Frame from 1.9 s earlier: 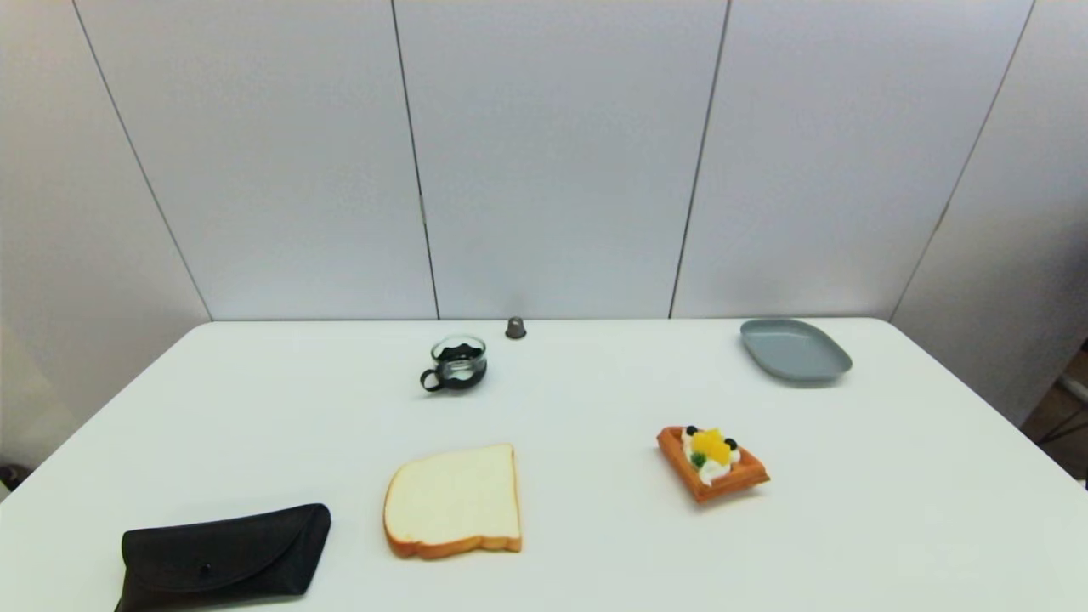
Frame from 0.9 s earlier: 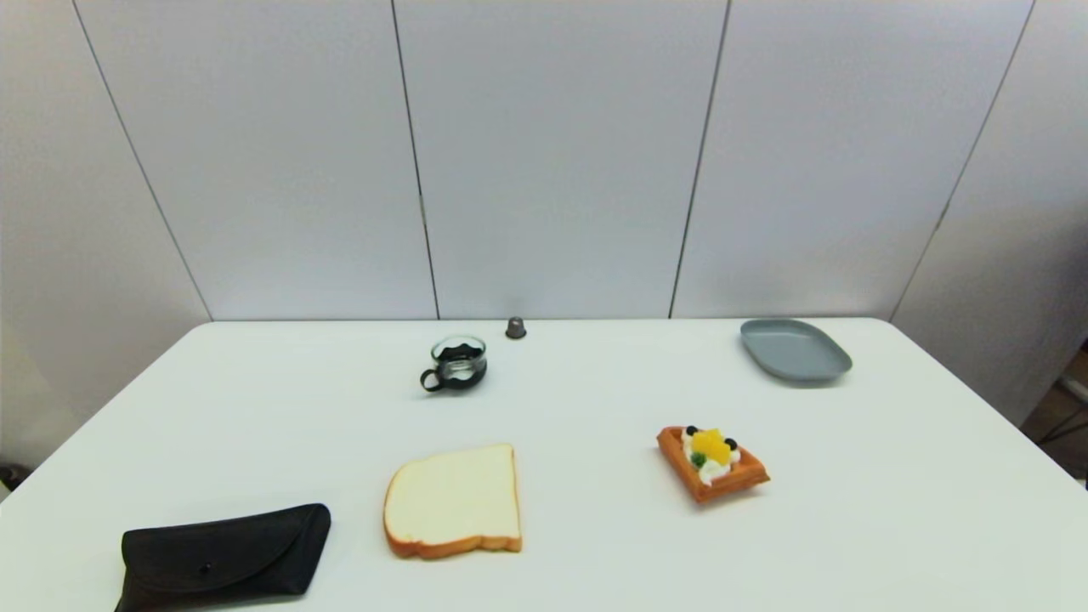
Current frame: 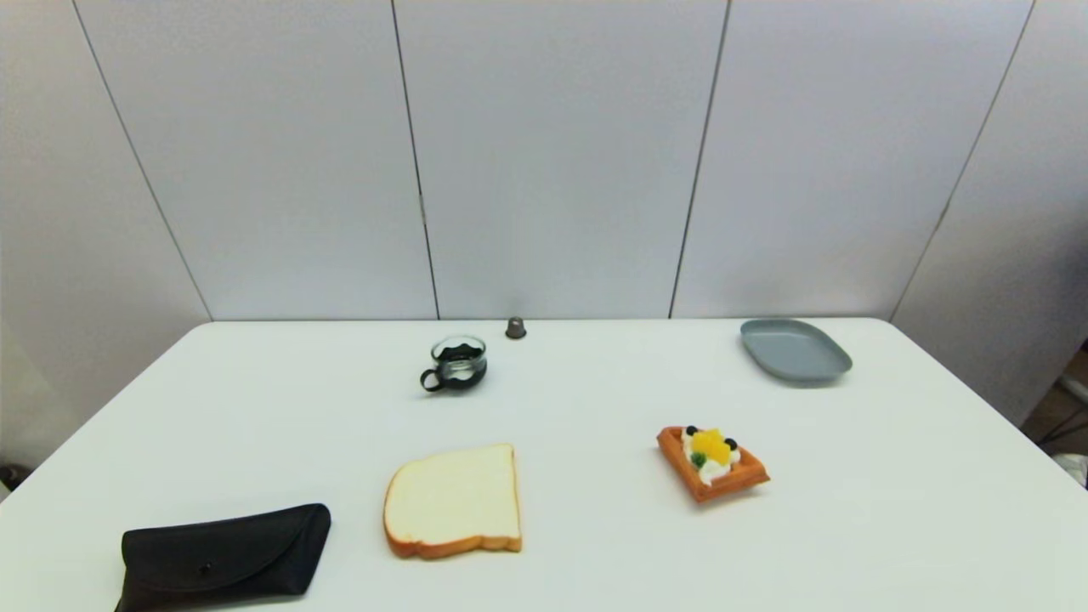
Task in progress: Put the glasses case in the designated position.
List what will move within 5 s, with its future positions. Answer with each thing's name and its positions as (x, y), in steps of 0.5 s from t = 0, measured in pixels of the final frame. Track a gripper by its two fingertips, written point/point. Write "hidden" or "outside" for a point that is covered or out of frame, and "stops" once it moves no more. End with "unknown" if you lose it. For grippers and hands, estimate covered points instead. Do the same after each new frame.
robot's left gripper: outside outside outside outside outside outside outside outside/(46, 539) (11, 443)/(42, 588) (49, 444)/(44, 591) (114, 452)/(84, 582)

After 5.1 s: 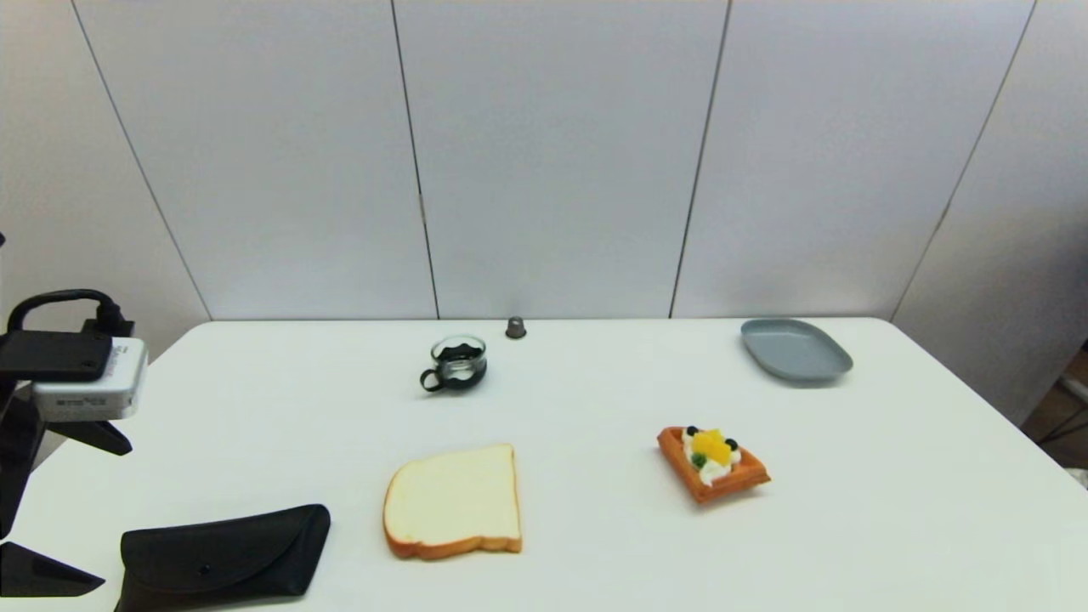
black glasses case: (223, 558) (223, 558) (223, 558) (223, 558) (223, 558) (223, 558) (223, 560) (225, 557) (227, 551) (230, 545) (232, 528)
robot's left gripper: (115, 456)/(84, 585) (146, 476)/(111, 600) (172, 502)/outside (202, 507)/outside (207, 516)/outside (212, 522)/outside (214, 529)/outside (211, 546)/outside (207, 558)/(190, 605) (216, 536)/(205, 573) (213, 522)/(207, 550)

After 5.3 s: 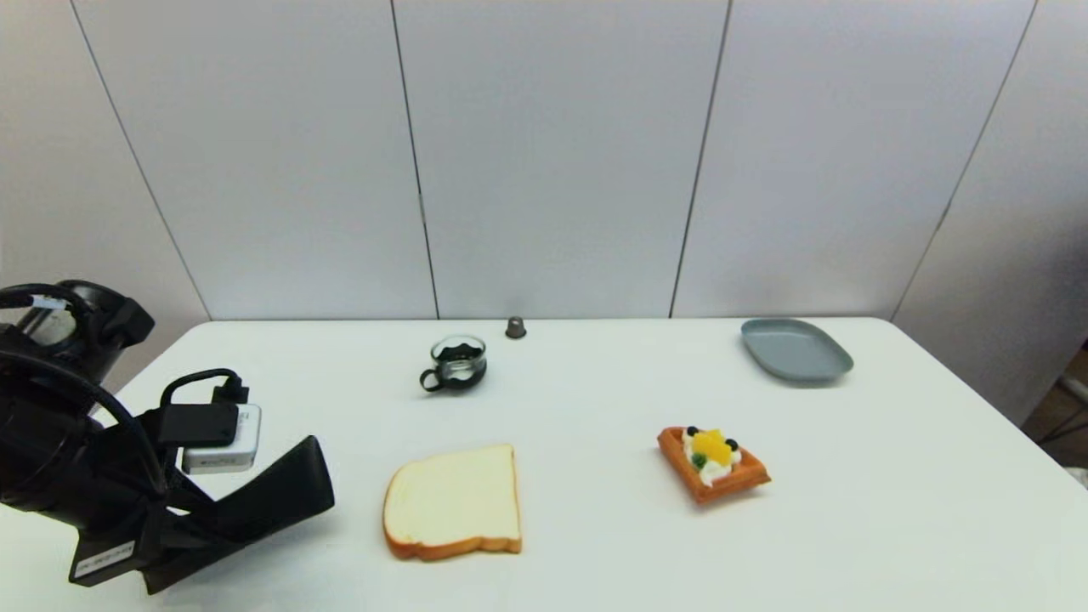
black glasses case: (233, 518) (227, 529) (233, 519) (255, 519) (282, 529) (317, 545) (363, 543) (412, 538) (472, 540) (521, 530) (563, 520)
robot's left gripper: (207, 519)/(204, 539) (189, 517)/(189, 520) (189, 506)/(189, 509) (220, 512)/(220, 515) (239, 520)/(240, 523) (271, 533)/(272, 535) (319, 523)/(322, 525) (374, 521)/(377, 521) (446, 527)/(449, 527) (507, 498)/(510, 498) (537, 489)/(540, 488)

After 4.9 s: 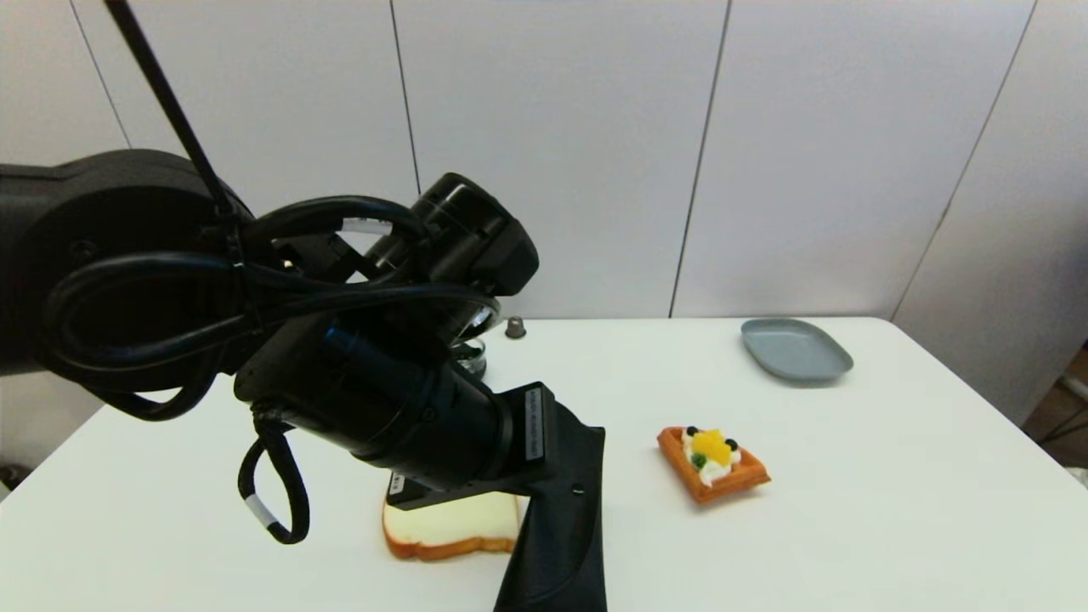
black glasses case: (558, 524) (577, 511) (595, 499) (611, 473) (619, 473) (638, 492) (646, 500) stops
robot's left gripper: (529, 490)/(532, 490) (553, 473)/(555, 473) (565, 474)/(568, 473) (584, 442)/(586, 441) (584, 445)/(587, 444) (572, 459)/(612, 444) (539, 453)/(609, 429) (383, 362)/(453, 358) (230, 315)/(302, 353) (118, 378)/(193, 464) outside

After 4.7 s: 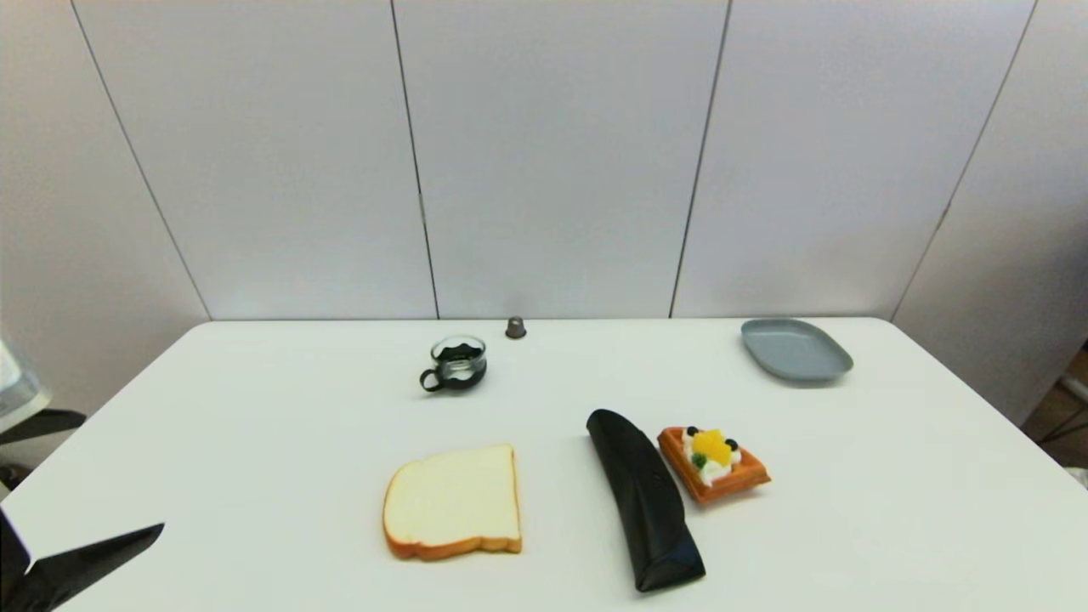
robot's left gripper: (75, 423)/(152, 527) outside outside outside outside/(7, 592) outside outside outside outside outside outside

